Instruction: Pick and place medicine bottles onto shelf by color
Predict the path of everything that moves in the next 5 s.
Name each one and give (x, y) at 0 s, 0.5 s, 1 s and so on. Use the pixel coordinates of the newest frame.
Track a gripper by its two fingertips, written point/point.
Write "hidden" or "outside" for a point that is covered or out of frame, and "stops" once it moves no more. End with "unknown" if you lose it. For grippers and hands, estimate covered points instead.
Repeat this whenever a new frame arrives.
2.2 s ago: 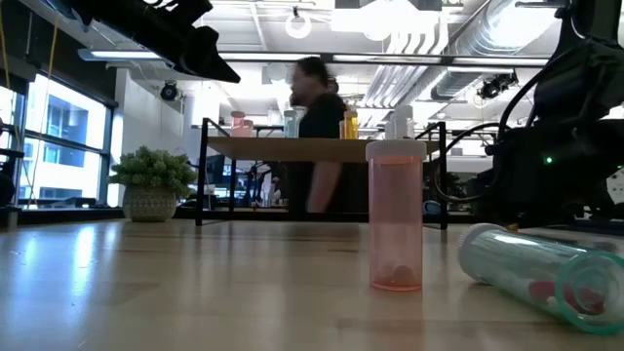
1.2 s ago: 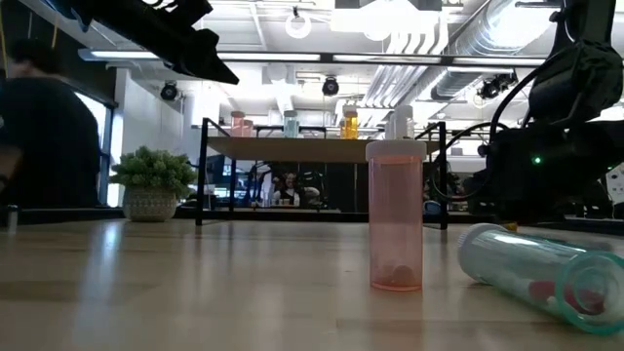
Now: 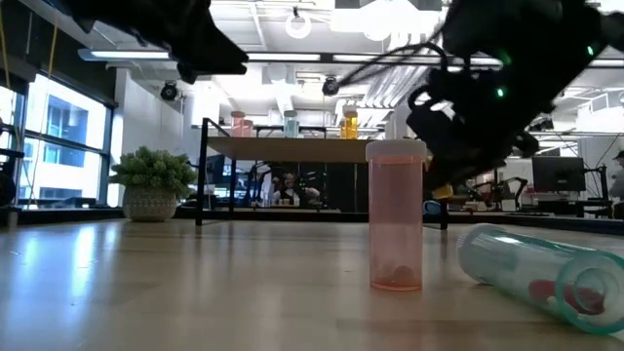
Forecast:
amber pill bottle: (438, 183) (371, 112) (337, 75) (304, 38) (270, 1) (271, 9) (271, 17) (268, 12) (266, 8) (266, 7) (268, 12)
robot's left gripper: (246, 71)/(248, 62) (236, 48)/(230, 28) (229, 20)/outside outside outside (267, 8)/outside (277, 12)/outside (278, 2)/outside outside outside (277, 3)/outside
robot's right gripper: (425, 189)/(433, 189) (364, 145)/(369, 148) (300, 39)/(305, 50) outside outside outside/(259, 10) (258, 11)/(262, 19) outside/(257, 8) outside/(256, 6) outside/(258, 12) (271, 31)/(279, 46)

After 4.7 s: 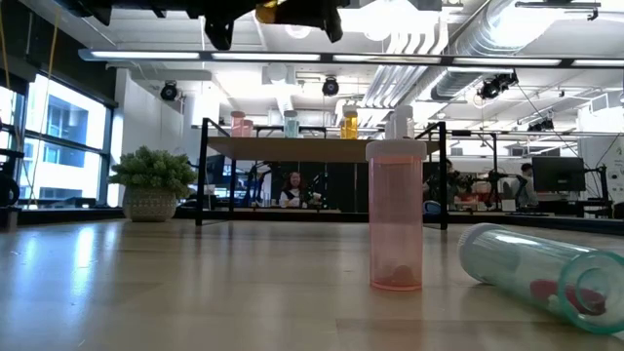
amber pill bottle: (267, 7) (269, 15) (271, 28) (274, 58) (286, 79) (292, 83) (294, 75) (296, 69) (297, 68) (297, 68) (308, 61)
robot's left gripper: outside (277, 8)/outside (275, 27)/(277, 21) (277, 57)/(279, 53) (293, 84)/(295, 80) (298, 79)/(300, 74) (300, 70)/(302, 65) (301, 66)/(303, 61) stops
robot's right gripper: (256, 2)/(263, 20) (289, 43)/(296, 56) (317, 16)/(322, 26) outside (311, 2)/(313, 16) (299, 35)/(300, 48) (295, 42)/(296, 56) stops

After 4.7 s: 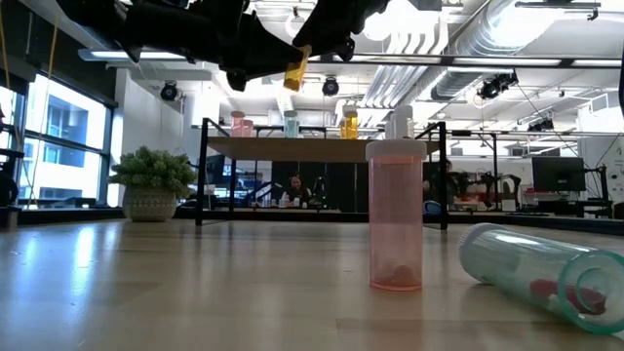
amber pill bottle: (297, 67) (315, 58) (334, 48) (350, 46) (358, 79) (363, 102) (360, 110) (354, 113) (353, 118) stops
robot's right gripper: (296, 45)/(297, 54) (298, 50)/(300, 59) (318, 41)/(320, 48) (354, 25)/(357, 31) (363, 58)/(366, 62) (358, 93)/(361, 97) (352, 93)/(355, 96) (349, 97)/(352, 100) (348, 104)/(351, 107) stops

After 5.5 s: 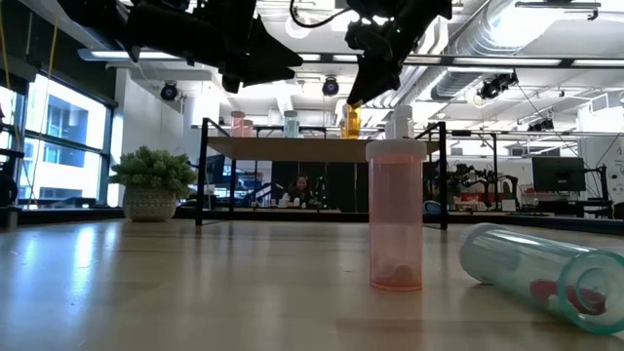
robot's right gripper: (349, 105)/(352, 108) (347, 96)/(350, 100) (347, 111)/(350, 115) (348, 113)/(352, 117) (349, 116)/(355, 121) (342, 112)/(348, 117) (345, 87)/(350, 93) (373, 102)/(376, 106) (371, 113)/(375, 115) (369, 116)/(372, 118) (367, 116)/(371, 118)

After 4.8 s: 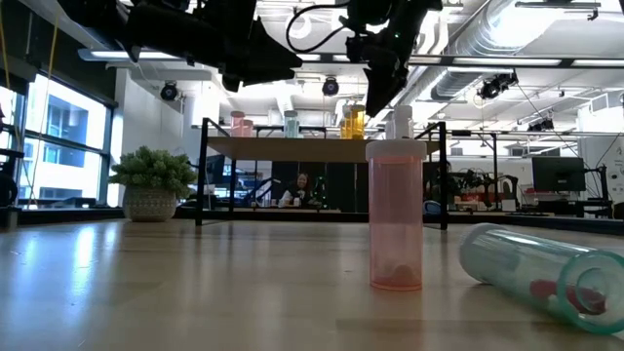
robot's left gripper: (294, 74)/(302, 66) (291, 86)/(298, 80) (287, 97)/(295, 91) (286, 97)/(292, 89) (263, 98)/(266, 90) (236, 99)/(235, 85) (229, 104)/(225, 91) (223, 110)/(218, 97) (221, 112)/(216, 100) (218, 101)/(209, 90) (214, 70)/(206, 54)
robot's right gripper: (368, 116)/(372, 118) (369, 112)/(373, 115) (381, 90)/(385, 94) (406, 59)/(408, 68) (431, 40)/(436, 57) (423, 30)/(429, 53) (392, 10)/(404, 38) outside outside outside/(544, 31) (562, 155)/(621, 173)

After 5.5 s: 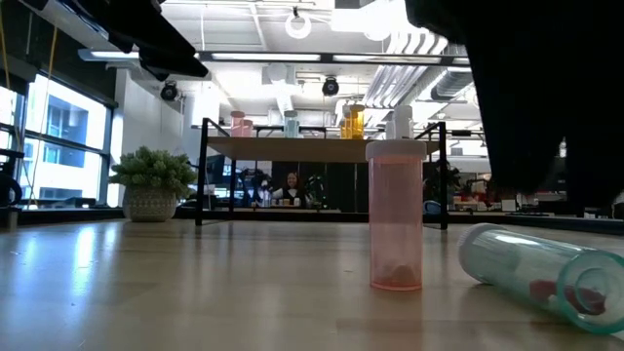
teal pill bottle: (541, 272) (539, 273) (541, 229) (542, 199) hidden (223, 6) (213, 8) (199, 12) (198, 10) stops
robot's left gripper: (209, 74)/(199, 59) (208, 77)/(197, 63) (201, 86)/(191, 73) (176, 53)/(156, 26) (186, 3)/outside (178, 40)/(157, 24) (178, 28)/(153, 7) (196, 15)/outside (206, 27)/(186, 5) (211, 22)/outside (207, 18)/(195, 4)
robot's right gripper: (511, 201)/(576, 214) (509, 313)/(589, 325) (557, 300)/(593, 305) (573, 95)/(610, 125) outside (230, 6)/(247, 18) (217, 18)/(228, 27) (210, 30)/(220, 37) (207, 21)/(216, 28) stops

